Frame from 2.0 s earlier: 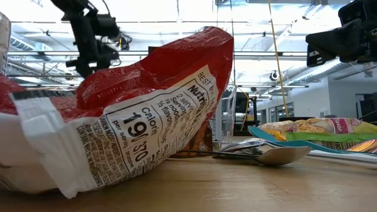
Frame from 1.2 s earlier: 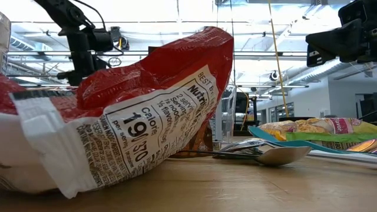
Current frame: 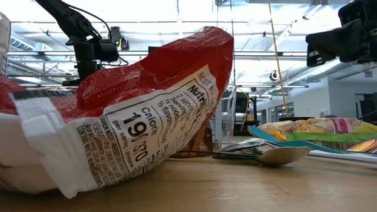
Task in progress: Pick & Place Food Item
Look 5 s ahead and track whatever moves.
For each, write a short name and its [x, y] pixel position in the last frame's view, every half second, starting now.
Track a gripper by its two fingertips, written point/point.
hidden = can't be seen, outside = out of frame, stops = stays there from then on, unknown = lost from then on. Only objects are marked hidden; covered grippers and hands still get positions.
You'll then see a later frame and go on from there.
robot's left gripper: [88, 109]/[103, 109] [110, 79]/[124, 72] [141, 27]/[146, 11] [156, 13]/outside [129, 18]/outside [120, 28]/[118, 13] [115, 39]/[109, 26] [116, 32]/[112, 18] [117, 30]/[112, 14] [121, 32]/[118, 16] [127, 35]/[125, 17]
robot's right gripper: [311, 54]/[311, 54] [311, 53]/[311, 53] [311, 54]/[311, 54] [311, 52]/[311, 52] [310, 42]/[310, 42] [311, 28]/[311, 28] [311, 26]/[311, 26] outside outside [230, 1]/[219, 17] [210, 38]/[200, 52]

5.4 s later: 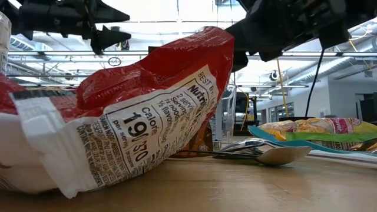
orange taco mix packet: [183, 103] [183, 103] [184, 100] [191, 14] [190, 7] [191, 7] [191, 7] [193, 6] [195, 6] [190, 5] [171, 18]
robot's left gripper: [132, 35]/[130, 17] [132, 34]/[130, 15] [132, 32]/[130, 13] [132, 29]/[130, 7] [135, 5]/outside outside outside outside outside outside outside
robot's right gripper: [207, 46]/[196, 60] [206, 55]/[199, 63] [201, 61]/[199, 62] outside outside outside outside outside outside outside outside

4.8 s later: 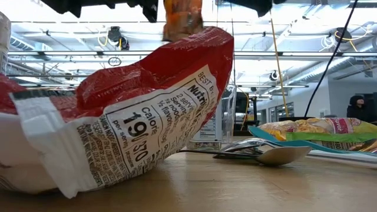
orange taco mix packet: [183, 4] [153, 54] hidden hidden hidden hidden hidden hidden hidden hidden hidden
robot's left gripper: outside [153, 18]/[153, 18] [125, 58]/[125, 58] [125, 74]/[125, 74] [131, 81]/[131, 81] [131, 92]/[131, 92] [133, 102]/[133, 102] [132, 96]/[138, 97] [136, 73]/[147, 71] [129, 53]/[134, 44] [118, 25]/[118, 10]
robot's right gripper: outside outside outside outside outside outside outside outside outside [261, 1]/[255, 12] [239, 50]/[234, 59]

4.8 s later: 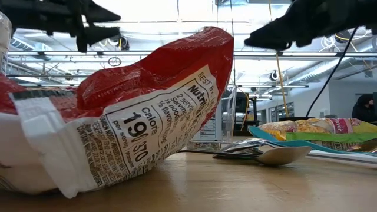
bagel seasoning jar: [205, 114] [205, 114] [205, 114] [211, 113] [208, 112] [207, 112] [206, 112] [206, 112] [203, 98] [197, 47] [192, 45]
robot's left gripper: [120, 30]/[121, 16] [118, 25]/[118, 10] [119, 26]/[118, 12] [119, 27]/[119, 13] [119, 27]/[119, 13] [119, 28]/[119, 13] [119, 28]/[119, 13] [119, 28]/[119, 13] [119, 28]/[119, 13] [121, 16]/outside [149, 8]/outside
robot's right gripper: [248, 37]/[244, 44] [227, 65]/[221, 74] [205, 77]/[200, 85] [218, 67]/[204, 82] [226, 86]/[210, 93] [236, 104]/[223, 108] [210, 111]/[204, 117] [196, 111]/[197, 116] [196, 110]/[196, 113] [191, 44]/[193, 56] [183, 46]/[185, 59]

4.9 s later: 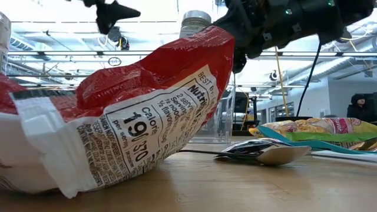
bagel seasoning jar: [194, 47] [185, 40] [181, 35] [181, 33] [181, 31] [179, 29] [180, 29] [180, 29] [174, 13] [143, 31] [110, 60]
robot's left gripper: [142, 14]/outside [175, 3]/outside [190, 12]/outside [187, 25]/[187, 5] [183, 25]/[180, 0] [181, 35]/[175, 4] [190, 28]/outside [190, 26]/[188, 7] [181, 2]/outside outside [107, 48]/[115, 44]
robot's right gripper: [187, 45]/[188, 59] [174, 34]/[177, 47] [174, 36]/[176, 49] [175, 36]/[177, 50] [174, 35]/[176, 48] [173, 30]/[175, 43] [174, 32]/[176, 45] [173, 32]/[176, 46] [174, 19]/[177, 42] [198, 5]/[195, 32] outside/[199, 21]

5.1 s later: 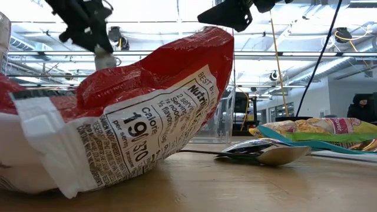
robot's left gripper: [105, 56]/[114, 53] [106, 83]/[117, 82] [108, 102]/[119, 102] [111, 108]/[122, 107] [106, 97]/[126, 94] [121, 35]/[126, 11] outside [1, 16]/outside outside outside outside

